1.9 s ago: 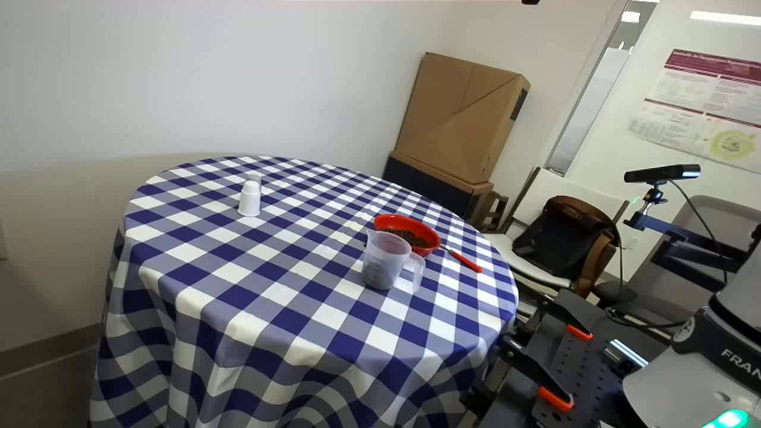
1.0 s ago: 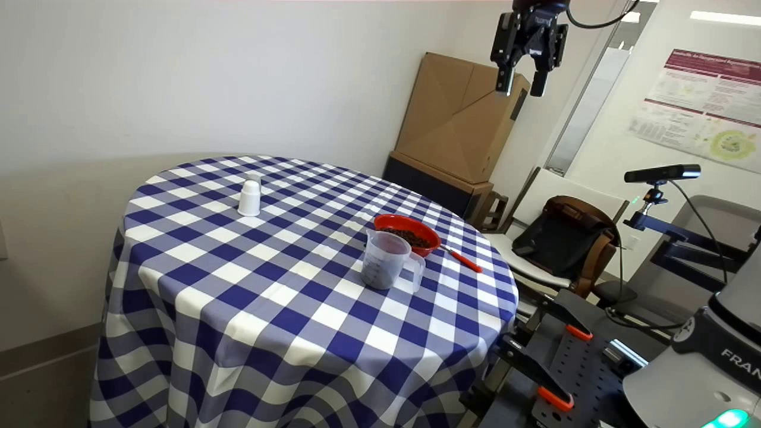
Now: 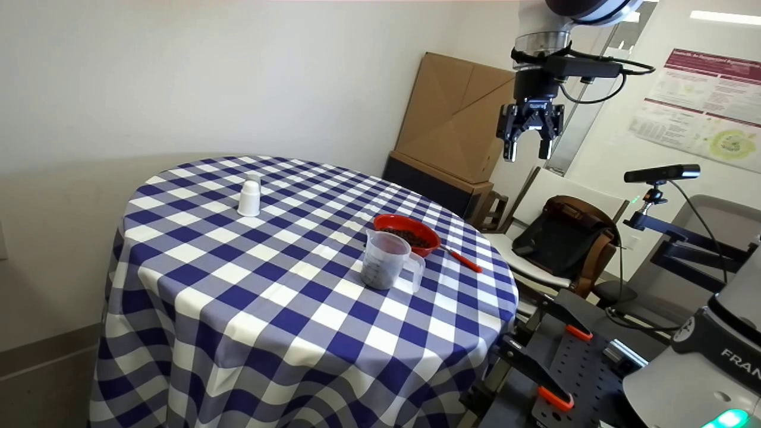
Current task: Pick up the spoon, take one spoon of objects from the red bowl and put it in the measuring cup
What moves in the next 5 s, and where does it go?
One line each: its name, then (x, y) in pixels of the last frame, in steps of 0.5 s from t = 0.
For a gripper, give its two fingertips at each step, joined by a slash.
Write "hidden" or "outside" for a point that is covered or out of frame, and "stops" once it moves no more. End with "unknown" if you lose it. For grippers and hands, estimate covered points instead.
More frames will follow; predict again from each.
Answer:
gripper: (542, 158)/(510, 162) (540, 159)/(508, 163) (521, 176)/(490, 178) (511, 209)/(487, 214) (501, 232)/(477, 238) (501, 251)/(477, 259) (492, 261)/(469, 268) (483, 267)/(468, 273) (477, 268)/(471, 270) stops

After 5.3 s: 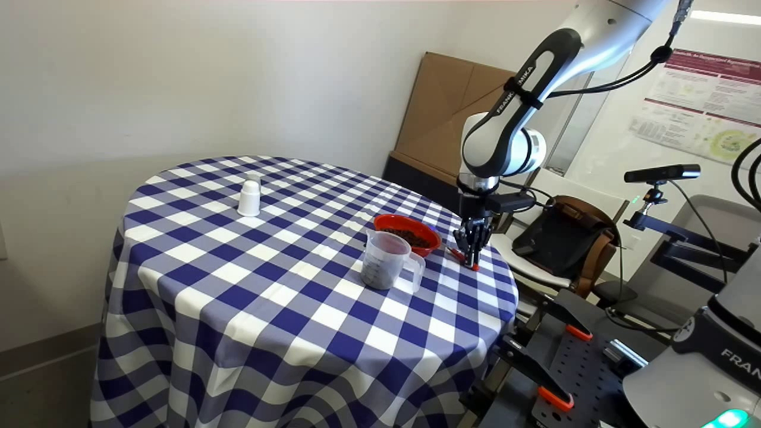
spoon with red handle: (453, 251) (451, 238) (449, 225) (446, 213) (436, 218) (428, 212) (420, 207) (418, 205) (417, 204) (416, 203) (436, 212)
gripper: (474, 264)/(469, 265) (469, 257)/(465, 258) (469, 226)/(466, 228) (477, 224)/(476, 227) (470, 221)/(470, 225) (452, 210)/(454, 215) (445, 198)/(448, 204) (453, 197)/(456, 204) (438, 186)/(441, 192) (436, 182)/(439, 188) (461, 194)/(463, 200)

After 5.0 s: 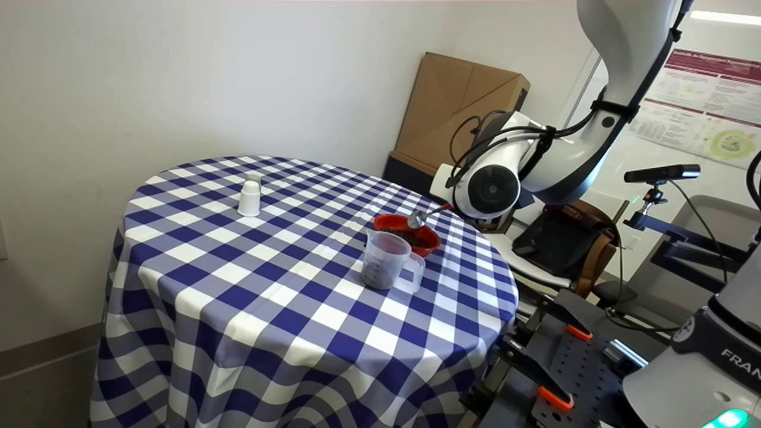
spoon with red handle: (436, 212) (448, 223) (449, 219) (453, 216) (458, 229) (448, 233) (439, 237) (430, 240) (422, 237) (417, 235) (415, 231)
gripper: (461, 194)/(463, 200) (480, 213)/(482, 220) (475, 203)/(477, 210) (489, 198)/(490, 205) (491, 219)/(491, 226) (479, 225)/(477, 231) (470, 229)/(467, 235) (464, 236)/(461, 242) (453, 241)/(448, 246) (447, 241)/(441, 244) (444, 239)/(438, 241)

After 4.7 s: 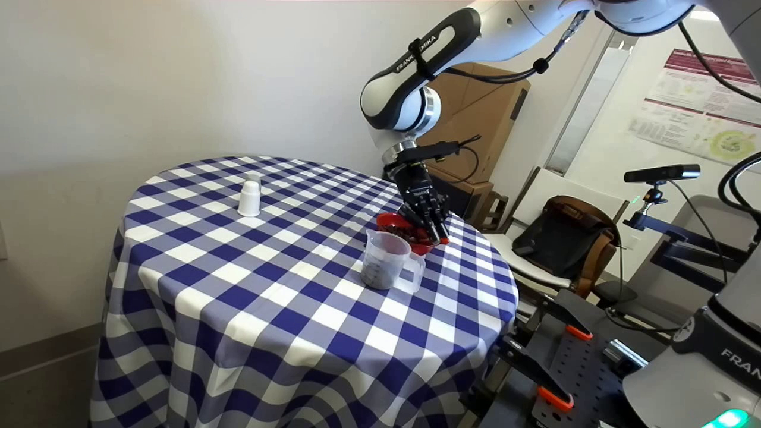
spoon with red handle: (416, 234) (414, 229) (422, 226) (432, 221) (440, 215) (444, 214) (449, 213) (457, 222) (450, 234) (439, 239) (426, 243)
gripper: (447, 241)/(440, 243) (441, 234)/(435, 236) (449, 224)/(443, 224) (466, 226)/(460, 226) (471, 216)/(465, 216) (477, 211)/(472, 210) (487, 214)/(483, 214) (499, 223)/(495, 224) (495, 236)/(492, 238) (479, 244)/(476, 247) (465, 250)/(462, 254)

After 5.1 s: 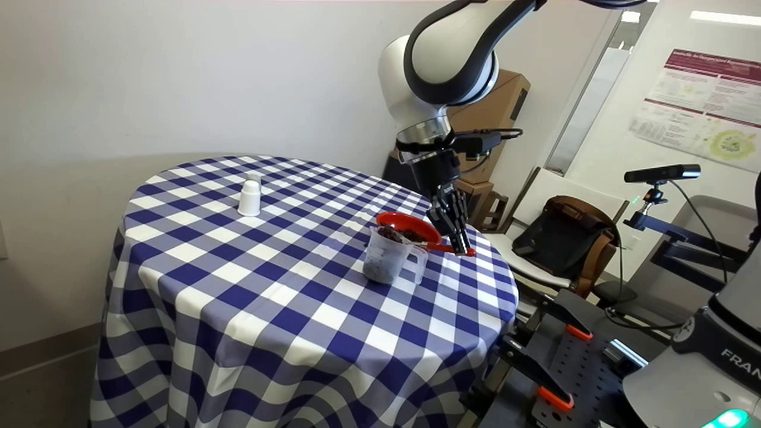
spoon with red handle: (424, 244) (417, 237) (413, 230) (414, 224) (416, 216) (419, 204) (429, 177) (447, 168) (459, 212) (463, 238) (465, 248)
gripper: (464, 250)/(461, 254) (458, 244)/(455, 249) (453, 234)/(451, 239) (453, 229)/(451, 236) (454, 223)/(453, 230) (456, 217)/(455, 224) (454, 184)/(450, 189) (470, 176)/(465, 179) (482, 226)/(478, 229) (487, 246)/(483, 249) (491, 252)/(480, 259)

